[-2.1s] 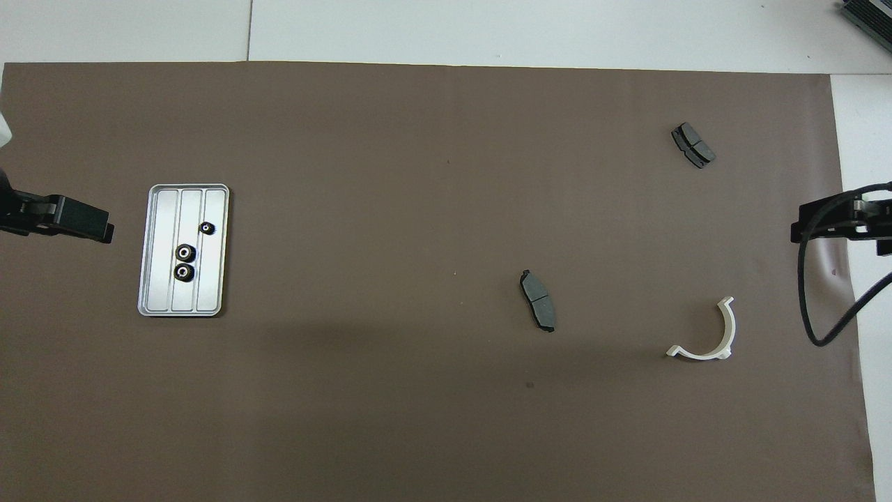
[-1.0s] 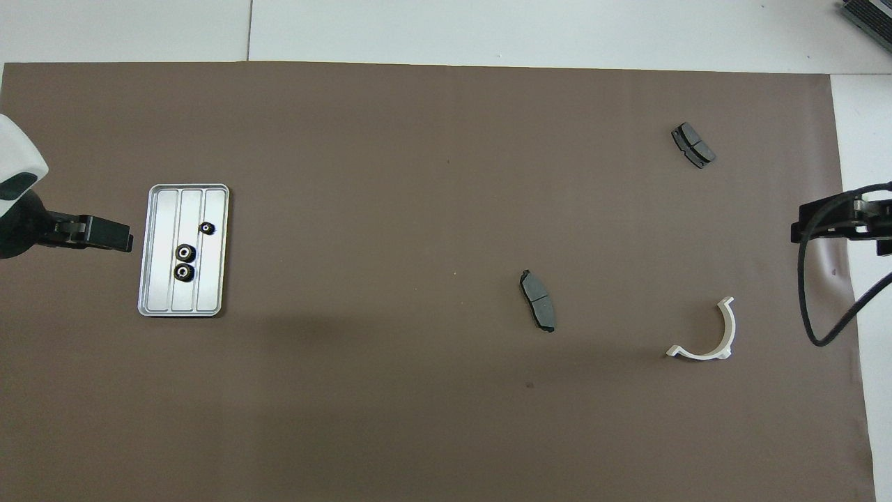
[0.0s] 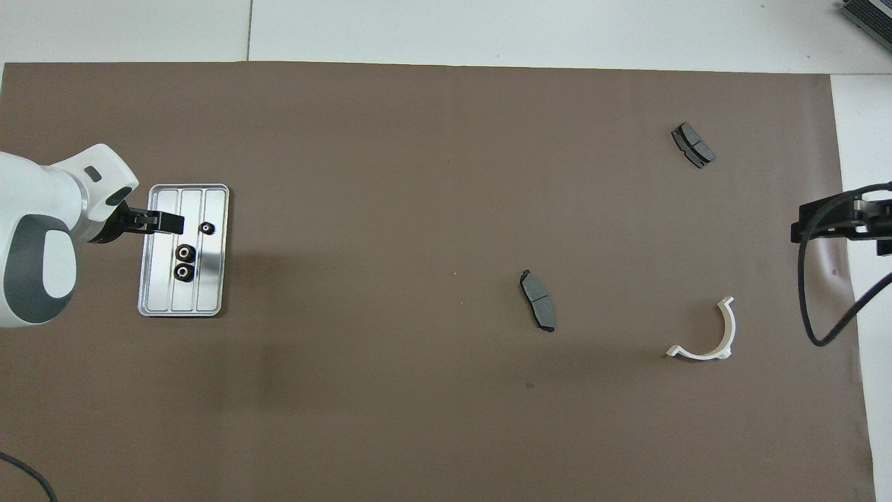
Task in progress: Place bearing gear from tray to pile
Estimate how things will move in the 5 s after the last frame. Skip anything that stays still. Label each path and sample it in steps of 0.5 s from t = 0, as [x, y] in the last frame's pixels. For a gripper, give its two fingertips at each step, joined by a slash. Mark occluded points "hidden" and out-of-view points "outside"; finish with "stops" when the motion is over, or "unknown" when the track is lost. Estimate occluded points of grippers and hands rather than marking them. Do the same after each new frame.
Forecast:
black bearing gear: [185, 252] [185, 252] [185, 252] [185, 252] [185, 252] [185, 252] [195, 250] [250, 236] [306, 221] [393, 232] [433, 245]
robot's left gripper: [177, 225]/[122, 222] [188, 236]/[142, 232] [195, 243]/[156, 237] [200, 248]/[164, 242] [199, 248]/[167, 243] [194, 247]/[176, 244] [192, 246]/[174, 243] [189, 225]/[170, 223] [295, 229]/[275, 231] [378, 241]/[359, 246] [419, 252]/[401, 257]

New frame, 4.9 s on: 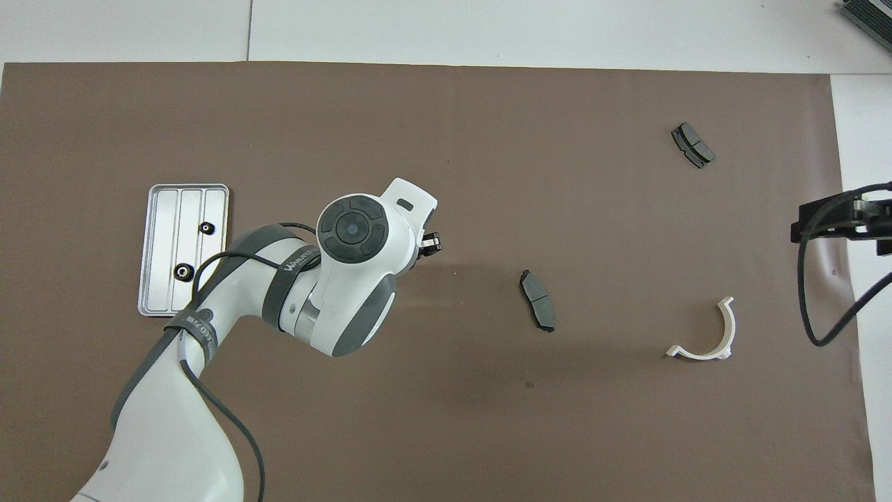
black bearing gear: [431, 244] [444, 251] [430, 257] [415, 266] [415, 266] [415, 266] [415, 266] [415, 266] [415, 266] hidden hidden
robot's left gripper: [415, 251]/[397, 256] [428, 257]/[411, 261] [429, 253]/[402, 261] [401, 222]/[361, 232] [289, 202]/[248, 202] [199, 214]/[160, 207] [211, 225]/[177, 221] [212, 227]/[182, 225] [217, 228]/[192, 227] [217, 228]/[198, 228] [215, 229]/[200, 228]
robot's right gripper: [880, 244]/[799, 232] [880, 244]/[799, 232] [879, 245]/[798, 233] [879, 245]/[798, 233] [868, 242]/[788, 232] [734, 227]/[663, 225] [605, 233]/[542, 230] [511, 247]/[454, 245] [468, 262]/[417, 263] [444, 263]/[395, 267] [439, 265]/[399, 268]

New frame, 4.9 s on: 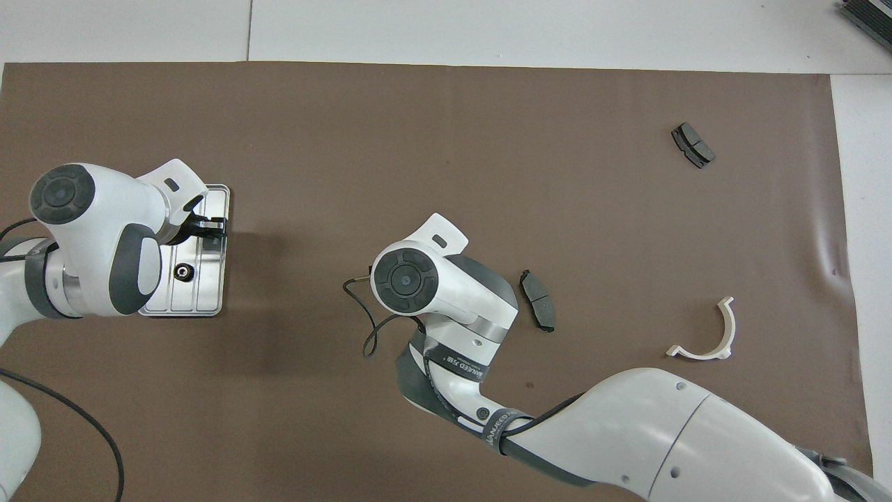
small black bearing gear: [206, 227] [206, 227] [207, 219] [251, 205] [309, 203] [343, 209] [410, 231] [436, 244] [420, 251] [410, 255] [410, 255]
robot's left gripper: [216, 229]/[200, 228] [213, 229]/[200, 228] [211, 226]/[198, 225] [234, 205]/[221, 207] [310, 216]/[297, 220] [330, 220]/[317, 225] [401, 246]/[388, 250] [423, 248]/[408, 253] [425, 241]/[392, 252] [309, 215]/[277, 222] [216, 242]/[183, 239]
robot's right gripper: [442, 264]/[396, 268] [435, 265]/[399, 268] [434, 268]/[403, 271] [426, 265]/[409, 267] [430, 264]/[412, 265] [473, 238]/[454, 240] [557, 198]/[538, 200] [638, 194]/[620, 197] [677, 208]/[661, 212] [690, 205]/[655, 216] [646, 193]/[597, 198]

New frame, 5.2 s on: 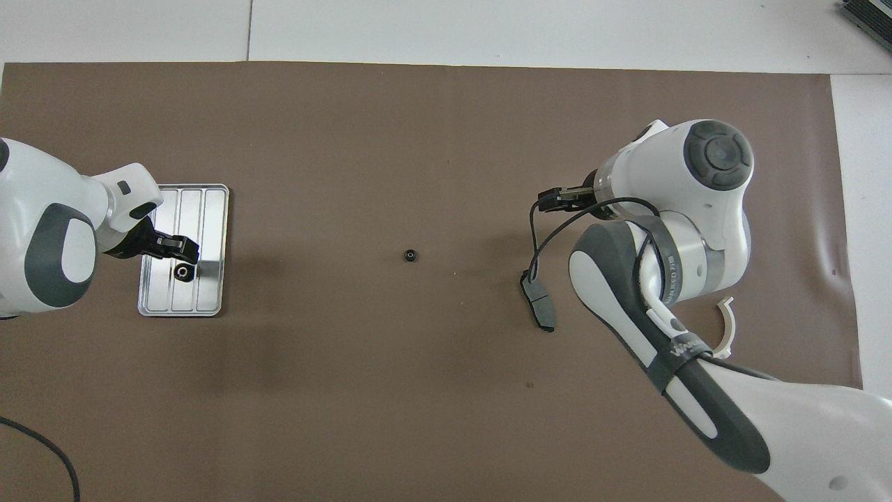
black bearing gear: [184, 272] [184, 272] [184, 272] [184, 272] [184, 272] [185, 249] [261, 247] [321, 252] [387, 262] [437, 266] [440, 275]
robot's left gripper: [193, 256]/[161, 252] [196, 274]/[165, 270] [198, 278]/[169, 274] [191, 277]/[173, 275] [191, 277]/[173, 274] [188, 252]/[170, 251] [259, 251]/[241, 253] [312, 258]/[294, 262] [376, 268]/[358, 273] [424, 272]/[406, 277] [436, 272]/[400, 281]
robot's right gripper: [597, 203]/[548, 205] [511, 228]/[458, 230] [453, 252]/[404, 254] [439, 256]/[395, 260] [431, 256]/[400, 259] [425, 255]/[402, 258] [419, 254]/[407, 256] [438, 230]/[425, 231] [526, 191]/[512, 193] [599, 183]/[587, 184] [630, 204]/[618, 206]

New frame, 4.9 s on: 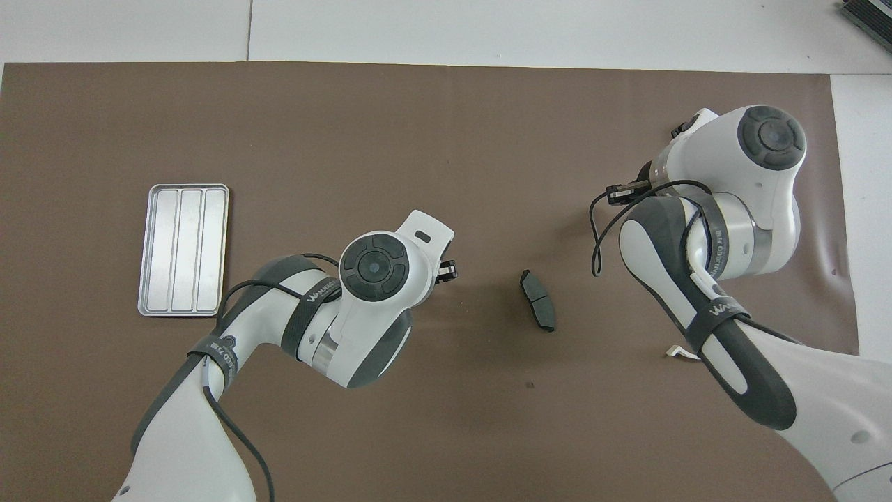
black bearing gear: [447, 272] [422, 283] [421, 283] [421, 283] [421, 283] hidden hidden hidden hidden hidden hidden
robot's left gripper: [433, 275]/[407, 282] [399, 241]/[349, 255] [261, 228]/[204, 232] [125, 252]/[60, 250] [110, 254]/[41, 250] [106, 246]/[34, 242] [102, 246]/[30, 243] [91, 246]/[18, 245] stops
robot's right gripper: [632, 196]/[620, 198] [623, 212]/[609, 214] [644, 201]/[597, 207] [594, 203]/[542, 201] [504, 240]/[450, 239] [451, 267]/[402, 267] [442, 271]/[395, 272] [440, 275]/[406, 276] [436, 279]/[405, 281] [435, 281]/[408, 283] [431, 280]/[414, 280]

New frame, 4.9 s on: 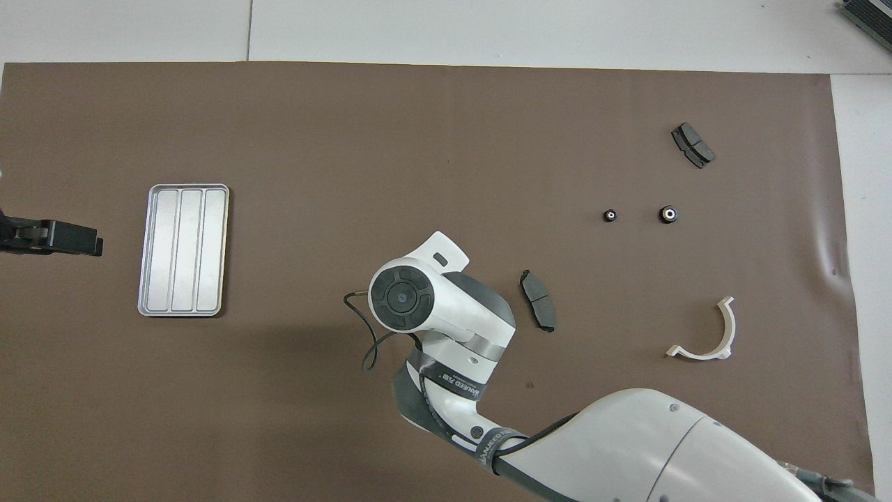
robot's right gripper: [430, 282]/[412, 282] [442, 260]/[424, 260] [550, 222]/[530, 221] [649, 221]/[630, 222] [656, 249]/[639, 250] [655, 271]/[636, 272] [676, 258]/[628, 261] [705, 211]/[652, 209] [782, 200]/[719, 188] [858, 224]/[787, 212] [862, 238]/[787, 227]

